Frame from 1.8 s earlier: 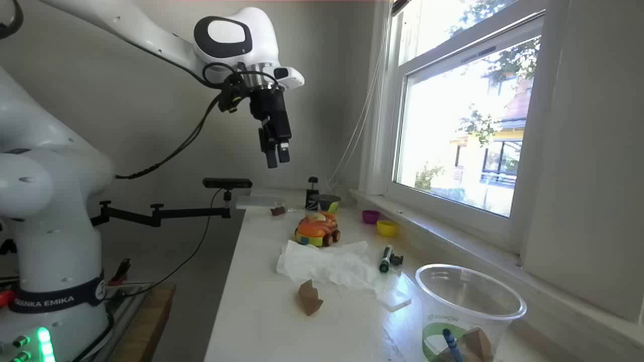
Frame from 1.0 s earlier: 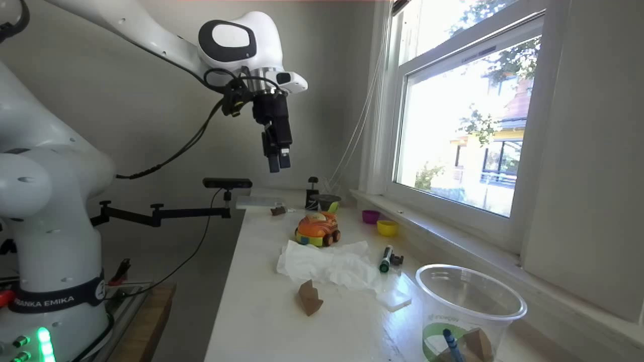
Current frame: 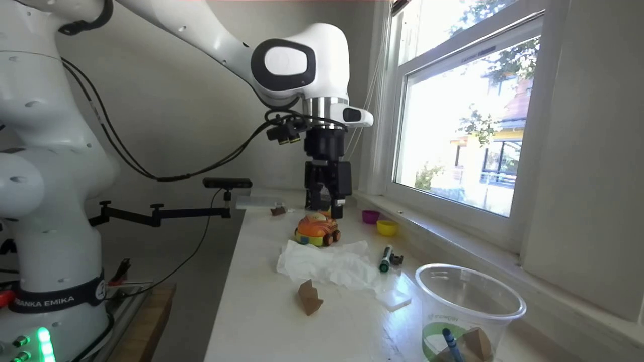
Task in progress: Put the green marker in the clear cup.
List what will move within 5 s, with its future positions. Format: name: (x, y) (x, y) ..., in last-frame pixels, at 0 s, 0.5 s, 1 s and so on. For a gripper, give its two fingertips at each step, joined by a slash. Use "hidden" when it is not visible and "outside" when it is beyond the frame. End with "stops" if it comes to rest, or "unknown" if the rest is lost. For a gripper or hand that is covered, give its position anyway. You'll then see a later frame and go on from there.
gripper: (336, 219)/(316, 211) (337, 217)/(317, 210) (338, 217)/(317, 210) (356, 214)/(325, 204) (374, 242)/(332, 228) (399, 266)/(355, 251) (407, 250)/(366, 239) (408, 263)/(366, 249) (402, 267)/(363, 254) (400, 272)/(369, 261) (391, 271)/(381, 267)

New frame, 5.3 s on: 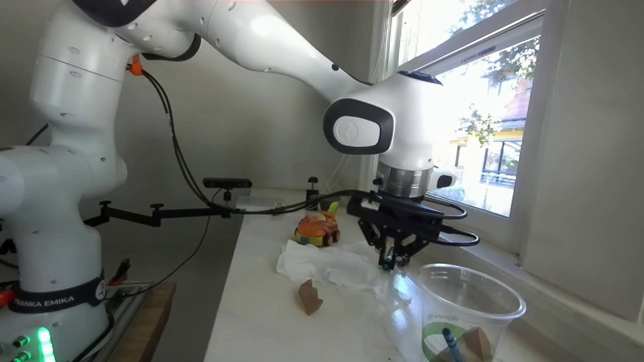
green marker: (388, 257) (401, 226) (418, 189) (454, 176) (500, 197) (505, 221) (501, 244) (472, 261) (442, 282) (430, 311) (441, 315)
clear plastic cup: (466, 320) (466, 320) (466, 320) (466, 320) (466, 319) (465, 318) (465, 318) (464, 317) (458, 316) (438, 311) (438, 311)
gripper: (390, 269)/(381, 265) (407, 235)/(397, 233) (413, 184)/(399, 184) (465, 140)/(443, 144) (548, 140)/(513, 144) (542, 187)/(511, 187) (536, 190)/(513, 191) (507, 220)/(487, 220) (468, 247)/(448, 246) (502, 221)/(447, 224) (523, 121)/(449, 145)

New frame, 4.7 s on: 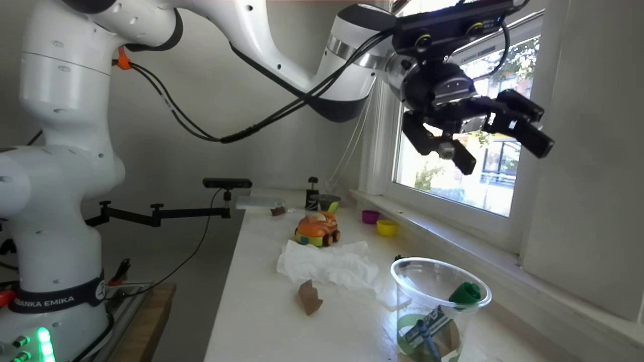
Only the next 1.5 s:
gripper: (546, 152)/(476, 169) (468, 119)/(404, 139) (394, 130)/(350, 141) (414, 167)/(378, 175)

